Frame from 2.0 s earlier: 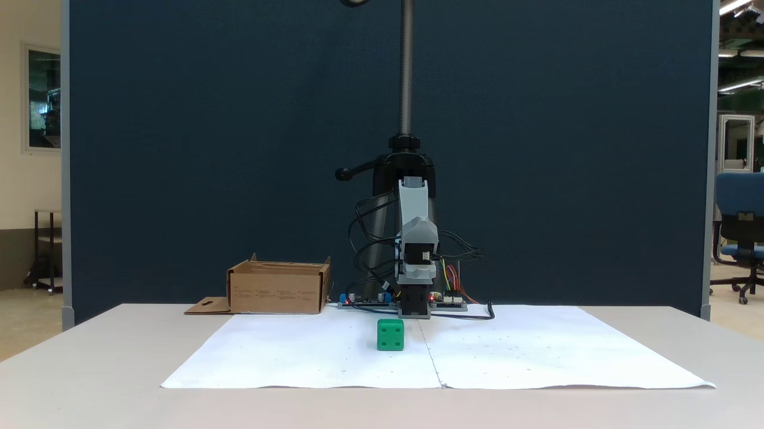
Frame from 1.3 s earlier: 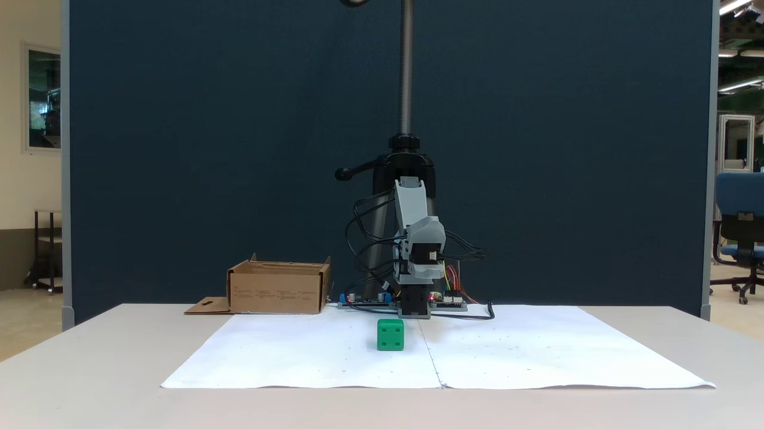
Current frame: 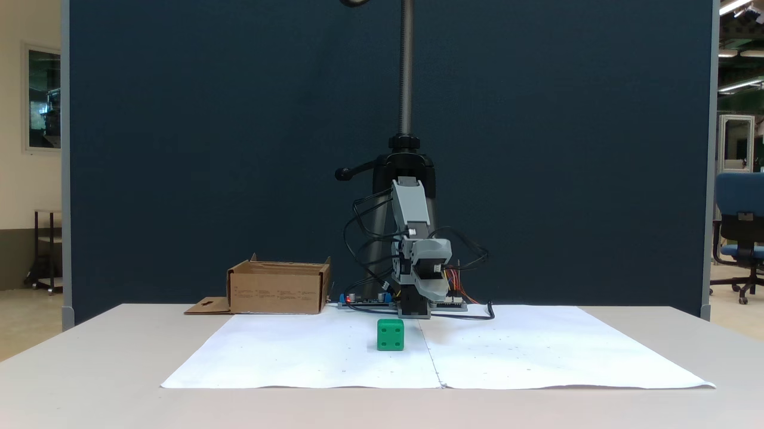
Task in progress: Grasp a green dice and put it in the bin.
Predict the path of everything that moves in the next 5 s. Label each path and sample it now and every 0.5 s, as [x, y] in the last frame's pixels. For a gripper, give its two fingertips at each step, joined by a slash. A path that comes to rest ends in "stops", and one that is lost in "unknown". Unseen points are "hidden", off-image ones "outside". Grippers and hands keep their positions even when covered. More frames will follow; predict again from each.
grey robot gripper: [439, 293]/[434, 299] [438, 276]/[433, 279] [425, 265]/[423, 275] [415, 280]/[415, 283] [406, 295]/[407, 291] [398, 310]/[399, 306] [391, 324]/[393, 319] [391, 333]/[392, 326] [390, 342]/[392, 334] [389, 349]/[392, 339] [389, 353]/[392, 341]

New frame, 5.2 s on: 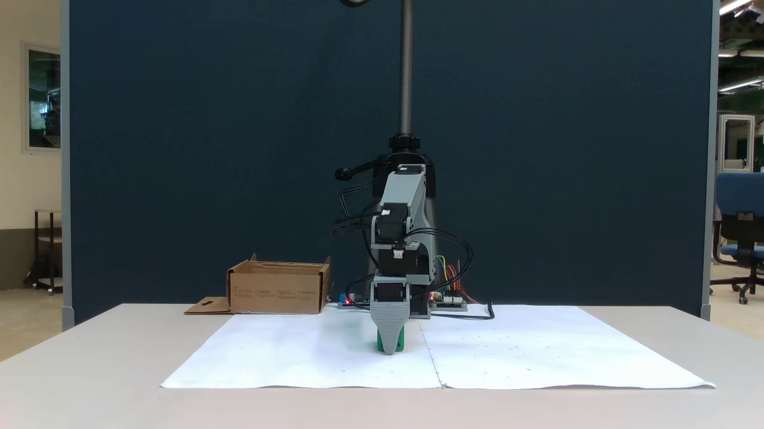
green dice: [390, 335] [390, 335] [389, 336] [382, 331] [304, 245] [289, 253] [275, 261] hidden hidden hidden hidden
grey robot gripper: [389, 354]/[392, 342] [389, 353]/[392, 342] [384, 354]/[388, 343] [376, 347]/[381, 337] [284, 247]/[312, 263] [272, 253]/[297, 269] [259, 260]/[283, 275] [244, 249]/[270, 271] [228, 238]/[258, 266] [310, 250]/[327, 262] [393, 261]/[396, 257]

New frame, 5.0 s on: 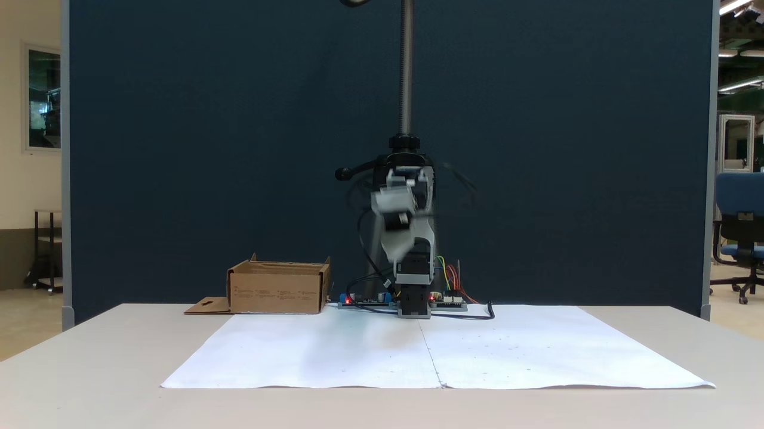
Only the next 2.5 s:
grey robot gripper: [393, 261]/[396, 257] [420, 320]/[420, 321] [420, 294]/[421, 316] [418, 214]/[419, 269] [416, 198]/[418, 252] [416, 198]/[417, 252]

